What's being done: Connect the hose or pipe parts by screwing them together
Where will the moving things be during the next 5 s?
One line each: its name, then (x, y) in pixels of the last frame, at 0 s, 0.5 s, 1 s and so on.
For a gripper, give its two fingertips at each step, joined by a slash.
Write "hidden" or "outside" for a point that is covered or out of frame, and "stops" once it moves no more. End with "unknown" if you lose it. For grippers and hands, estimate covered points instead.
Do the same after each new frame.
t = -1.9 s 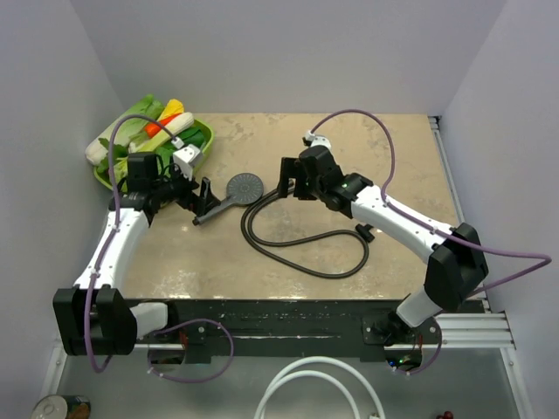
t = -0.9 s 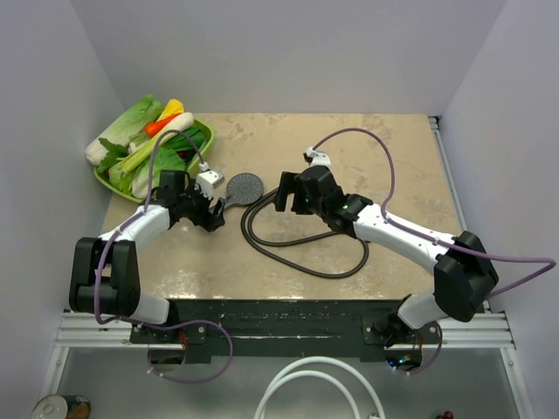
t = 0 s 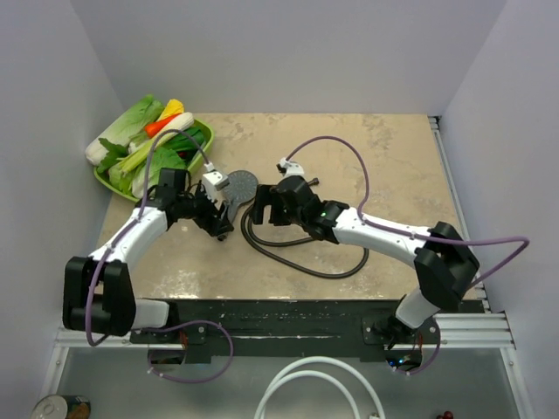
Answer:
grey shower head: (237, 201) (238, 201) (238, 201) (236, 200) (229, 200) (237, 207) (241, 220) (230, 237) (223, 245) (220, 248) (204, 227)
robot's left gripper: (219, 213)/(233, 228) (176, 202)/(192, 211) (176, 204)/(192, 215) (176, 205)/(192, 216) (178, 211)/(194, 222) (181, 214)/(198, 238) (206, 227)/(211, 251) (213, 239)/(214, 258) (214, 236)/(216, 258) (215, 244)/(215, 251) (203, 224)/(205, 231)
robot's right gripper: (251, 213)/(278, 212) (217, 217)/(243, 214) (221, 232)/(246, 228) (221, 231)/(241, 228) (230, 232)/(240, 230) (243, 235)/(253, 233) (246, 242)/(256, 239) (241, 267)/(250, 263) (237, 271)/(246, 267) (232, 277)/(240, 271) (259, 202)/(281, 200)

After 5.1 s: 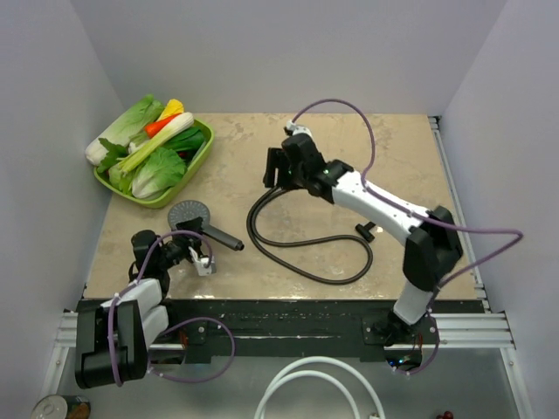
grey shower head: (202, 223) (200, 216) (199, 212) (200, 214) (200, 214) (201, 218) stops
dark flexible hose: (305, 232) (305, 232) (305, 232) (305, 232) (306, 232) (320, 250) (328, 260) stops
robot's left gripper: (202, 219)/(203, 226) (195, 205)/(197, 211) (200, 208)/(202, 213) (201, 209)/(202, 215) (201, 210)/(202, 215) (201, 212)/(203, 219) (203, 217)/(204, 224) (202, 218)/(203, 225) stops
robot's right gripper: (264, 182)/(285, 182) (257, 189)/(274, 190) (269, 181)/(286, 184) (274, 181)/(290, 183) (281, 181)/(284, 181) (286, 239)/(287, 239) (275, 258)/(282, 252) (271, 252)/(283, 243) (266, 243)/(281, 236) (292, 229)/(309, 224) (312, 277)/(327, 269)

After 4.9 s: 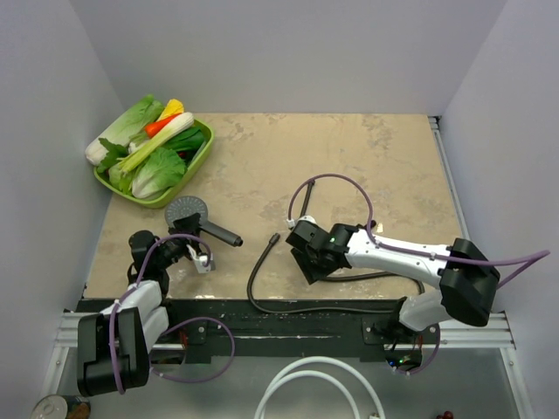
grey shower head: (199, 219) (199, 220) (199, 220) (199, 220) (198, 219) (197, 218) (196, 217) (194, 217) (193, 218) (187, 220) (177, 222)
dark flexible hose: (327, 260) (326, 258) (324, 255) (315, 238) (305, 221) stops
robot's left gripper: (199, 215)/(201, 222) (199, 215)/(201, 222) (199, 216)/(201, 223) (198, 215)/(201, 222) (198, 215)/(201, 222) (196, 215)/(198, 222) (195, 214)/(198, 221) (191, 215)/(194, 222) (192, 214)/(194, 221) (192, 214)/(194, 221) (180, 216)/(183, 223)
robot's right gripper: (312, 277)/(327, 268) (313, 281)/(323, 275) (299, 251)/(299, 251) (262, 152)/(263, 152) (270, 175)/(288, 167) (265, 225)/(285, 220) (262, 246)/(281, 245) (261, 243)/(276, 242) (267, 239)/(276, 238) (262, 200)/(270, 198) (255, 247)/(259, 240)

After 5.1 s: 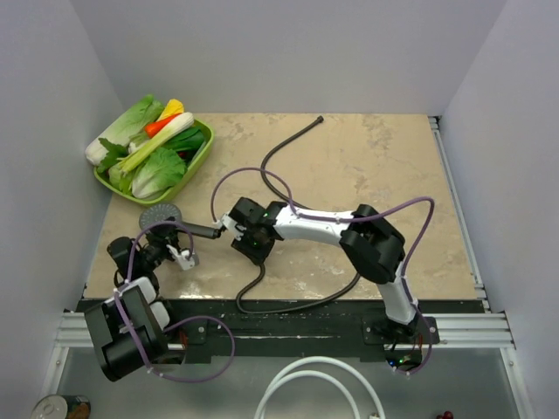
grey shower head: (175, 223) (173, 230) (171, 238) (171, 240) (172, 241) (172, 241) (172, 241) (172, 240) (172, 239) stops
dark flexible hose: (300, 221) (297, 221) (293, 222) (293, 222) (293, 222) (293, 222) (285, 219) (285, 203) (287, 194) stops
robot's left gripper: (173, 218)/(177, 225) (168, 232)/(172, 239) (169, 236)/(172, 243) stops
robot's right gripper: (257, 260)/(261, 253) (237, 251)/(248, 235) (243, 293)/(255, 276) (300, 275)/(320, 268) (340, 272)/(364, 278) (339, 277)/(357, 284) (334, 269)/(335, 270) (324, 198)/(325, 198) (346, 185)/(363, 190) (259, 249)/(277, 244) (244, 260)/(254, 245)

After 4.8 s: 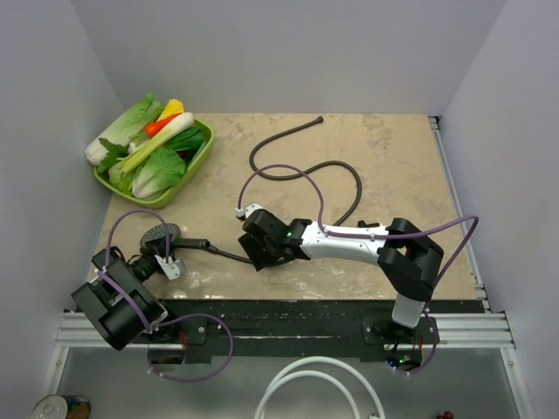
dark flexible hose: (287, 194) (287, 194) (297, 197) (306, 201) (306, 201) (306, 201) (304, 199) (303, 198) (301, 197) (303, 184) (302, 188)
robot's right gripper: (254, 263)/(268, 252) (230, 258)/(237, 241) (239, 262)/(242, 257) (272, 272)/(280, 261) (256, 263)/(262, 253) (254, 259)/(258, 253) (249, 257)/(254, 250) (249, 255)/(251, 250) (240, 252)/(243, 247) (244, 219)/(248, 214) (262, 215)/(266, 210)

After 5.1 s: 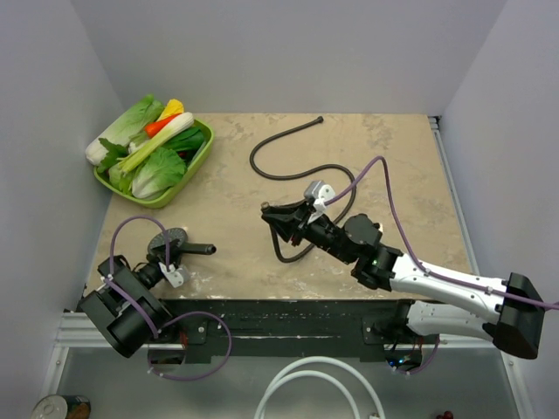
grey shower head: (177, 244) (178, 244) (178, 244) (178, 244) (181, 244) (188, 245) (185, 236) (185, 232) (188, 232) stops
dark flexible hose: (302, 189) (302, 187) (302, 183) (300, 190) (301, 202) stops
robot's left gripper: (179, 241)/(184, 248) (180, 241)/(184, 248) (180, 241)/(185, 249) (180, 241)/(184, 248) (180, 239)/(184, 247) (191, 243)/(194, 250) (185, 232)/(187, 239) (185, 227)/(186, 233) (189, 228)/(190, 235) stops
robot's right gripper: (264, 213)/(268, 208) (271, 202)/(276, 198) (266, 193)/(271, 190) (244, 207)/(249, 203) (244, 257)/(246, 251) (241, 274)/(242, 268) (246, 282)/(248, 277) (239, 273)/(241, 268) (236, 264)/(239, 260) stops

